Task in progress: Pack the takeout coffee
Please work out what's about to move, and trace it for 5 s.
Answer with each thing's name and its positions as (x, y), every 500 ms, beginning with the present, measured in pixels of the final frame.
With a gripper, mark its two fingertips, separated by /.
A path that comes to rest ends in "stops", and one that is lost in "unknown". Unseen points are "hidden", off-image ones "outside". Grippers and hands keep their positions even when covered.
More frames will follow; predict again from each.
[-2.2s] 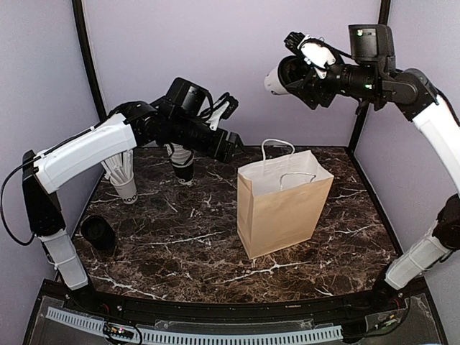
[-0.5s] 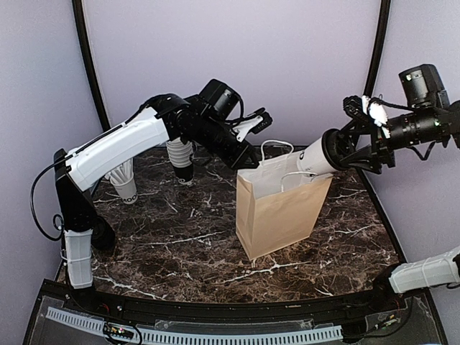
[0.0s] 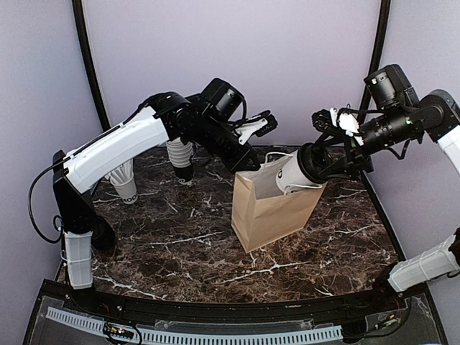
white coffee cup with black lid: (302, 169) (295, 192) (307, 203) (308, 201) (302, 200) (299, 207) (299, 211) (292, 208) (286, 207) (281, 205) (277, 203)
brown paper bag: (277, 200) (277, 203) (279, 206) (280, 208) (280, 206) (282, 218) (289, 223) (286, 218) (284, 213) (280, 204) (274, 196)
brown cardboard cup carrier: hidden (272, 216) (279, 214) (281, 211) (279, 212) (277, 216) (278, 219) (274, 216) (272, 217) (270, 216) hidden
robot's left gripper: (258, 168)/(258, 169) (260, 164)/(268, 177) (257, 133)/(269, 150) (241, 145)/(254, 152) (255, 186)/(265, 188) (270, 192)/(280, 194) (272, 196)/(281, 198) (273, 199)/(281, 201) (267, 198)/(275, 199) (243, 169)/(252, 171) (231, 173)/(240, 176)
robot's right gripper: (320, 176)/(317, 146) (310, 202)/(303, 171) (324, 215)/(320, 183) (324, 214)/(320, 183) (316, 215)/(311, 186) (314, 225)/(307, 197) (310, 226)/(304, 201) (304, 227)/(297, 202) (300, 223)/(291, 198) (292, 213)/(285, 189) (288, 207)/(282, 185)

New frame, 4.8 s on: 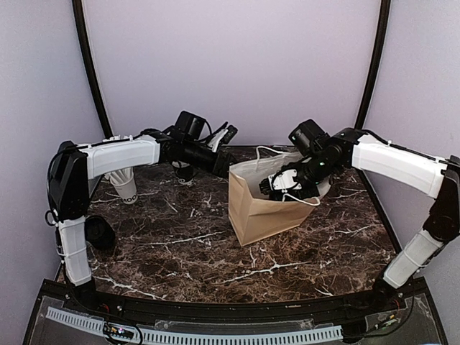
white coffee cup with black lid: (277, 203) (275, 203) (275, 203) (277, 204) (280, 207) (283, 209) (284, 210) (284, 210) (283, 208) (286, 208) (289, 210)
brown paper bag: (275, 197) (271, 194) (271, 194) (272, 195) (276, 197) (280, 199) (281, 199) (281, 199) (279, 197) (283, 200) (286, 204)
robot's left gripper: (235, 170)/(244, 173) (226, 171)/(236, 174) (223, 173)/(233, 176) (221, 165)/(231, 168) (222, 160)/(232, 163) (223, 157)/(233, 160) (223, 148)/(234, 152) (254, 149)/(264, 156) (260, 155)/(261, 155) (269, 162)/(269, 162) (282, 179)/(282, 179)
robot's right gripper: (289, 208)/(283, 186) (283, 202)/(279, 183) (282, 202)/(279, 183) (282, 203)/(280, 182) (283, 205)/(281, 179) (279, 193)/(278, 166) (286, 173)/(287, 141) (298, 146)/(302, 120) (304, 140)/(310, 117) (321, 144)/(333, 125) (326, 144)/(340, 127)

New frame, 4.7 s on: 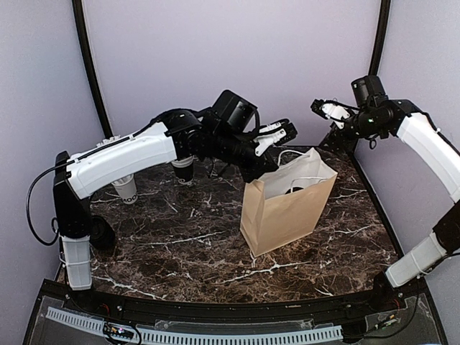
white coffee cup with black lid: (289, 209) (289, 211) (282, 210) (280, 207) (282, 203) (283, 199) (290, 211) (284, 204) (274, 200) hidden hidden
brown paper bag: (286, 203) (286, 205) (279, 202) (277, 199) (277, 198) (277, 197) (283, 207) (276, 199) (266, 190) (263, 187) (263, 187)
robot's left gripper: (276, 169)/(276, 169) (277, 175)/(278, 175) (266, 163)/(266, 163) (247, 143)/(247, 144) (247, 154)/(248, 154) (266, 169)/(266, 169) (270, 183)/(271, 183) (261, 167)/(261, 167) (236, 143)/(244, 153) (213, 118)/(228, 131) (114, 149)/(128, 148)
robot's right gripper: (321, 146)/(333, 128) (331, 143)/(345, 126) (330, 145)/(344, 129) (329, 145)/(343, 129) (328, 146)/(342, 130) (326, 149)/(340, 133) (324, 151)/(338, 136) (324, 153)/(337, 138) (322, 153)/(336, 138) (321, 155)/(336, 140) (318, 161)/(333, 148)

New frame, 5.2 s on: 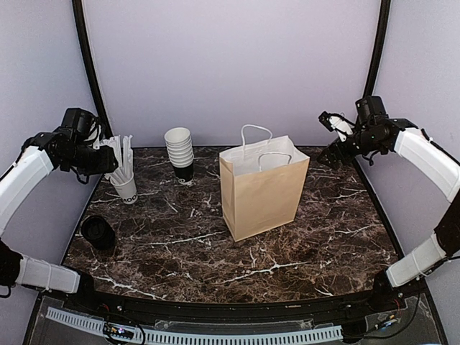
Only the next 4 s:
white wrapped straw: (114, 172) (114, 174) (115, 174) (113, 168) (115, 142) (153, 110) (207, 120) (228, 155) (239, 171)
robot's left gripper: (104, 167)/(118, 165) (108, 179)/(118, 176) (112, 176)/(116, 175) (105, 161)/(106, 161) (92, 147)/(93, 147) (131, 86)/(131, 86) (174, 106)/(174, 106) (208, 140)/(211, 141) (184, 112)/(208, 122)
robot's right gripper: (318, 160)/(334, 146) (320, 160)/(335, 146) (320, 160)/(335, 146) (319, 160)/(334, 147) (317, 161)/(332, 147) (317, 158)/(331, 145) (317, 158)/(332, 145) (317, 158)/(332, 145) (326, 139)/(346, 131)

